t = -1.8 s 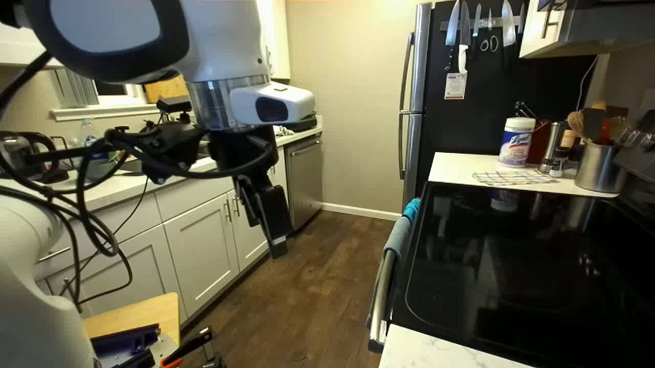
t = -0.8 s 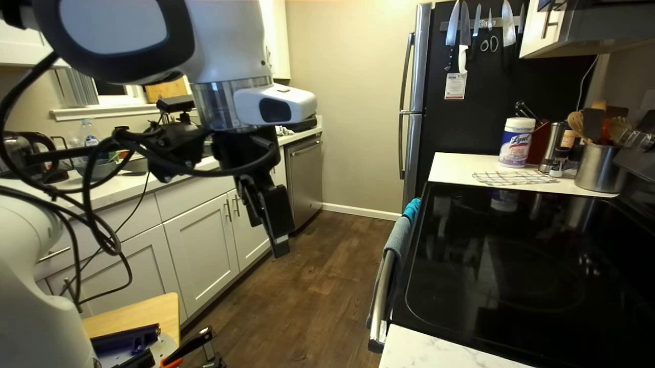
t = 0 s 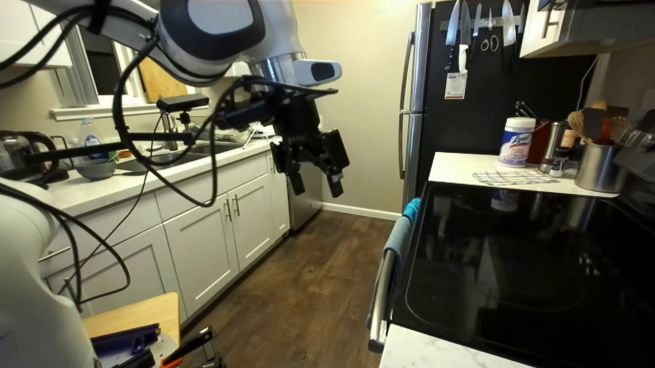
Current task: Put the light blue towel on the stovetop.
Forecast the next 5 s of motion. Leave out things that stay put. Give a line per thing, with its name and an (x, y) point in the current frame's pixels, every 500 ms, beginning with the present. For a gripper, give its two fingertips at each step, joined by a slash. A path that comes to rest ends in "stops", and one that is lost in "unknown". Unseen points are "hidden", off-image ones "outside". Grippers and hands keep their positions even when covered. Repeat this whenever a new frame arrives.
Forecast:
gripper: (337, 196)/(303, 195) (367, 186)/(332, 191) (369, 185)/(336, 191) (369, 185)/(336, 191) (370, 190)/(337, 195) (382, 199)/(351, 203) (392, 207)/(362, 212) (398, 220)/(369, 224) (404, 224)/(375, 229) (406, 230)/(378, 234) (406, 234)/(388, 236)

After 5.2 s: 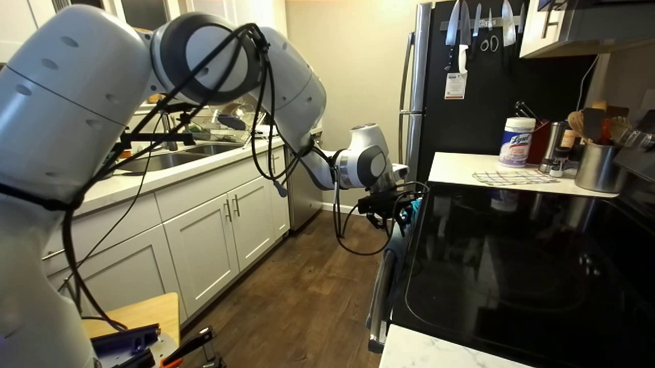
light blue towel: (389, 268) (388, 264) (389, 261) (394, 240) (400, 220) (411, 203) (424, 209) (441, 218) (463, 227) (494, 237) (525, 264)
gripper: (403, 235)/(391, 237) (397, 232)/(394, 233) (401, 228)/(398, 229) (413, 197)/(411, 197) (414, 173)/(411, 174) (430, 137)/(427, 138) (455, 141)/(452, 142) (490, 171)/(485, 172) (531, 187)/(526, 188) (564, 188)/(559, 188) (580, 188)/(555, 192)

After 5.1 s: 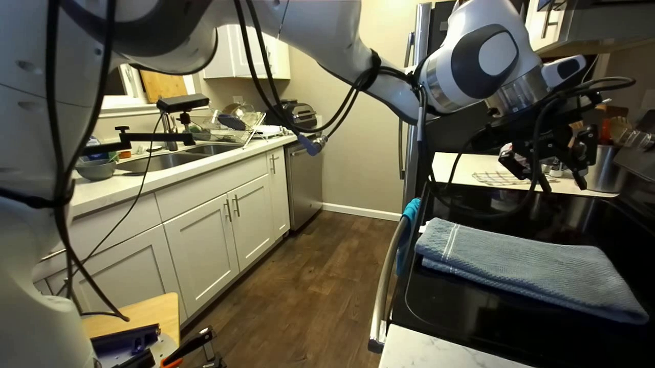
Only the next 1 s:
gripper: (583, 188)/(553, 193) (560, 174)/(511, 182) (512, 155)/(468, 163)

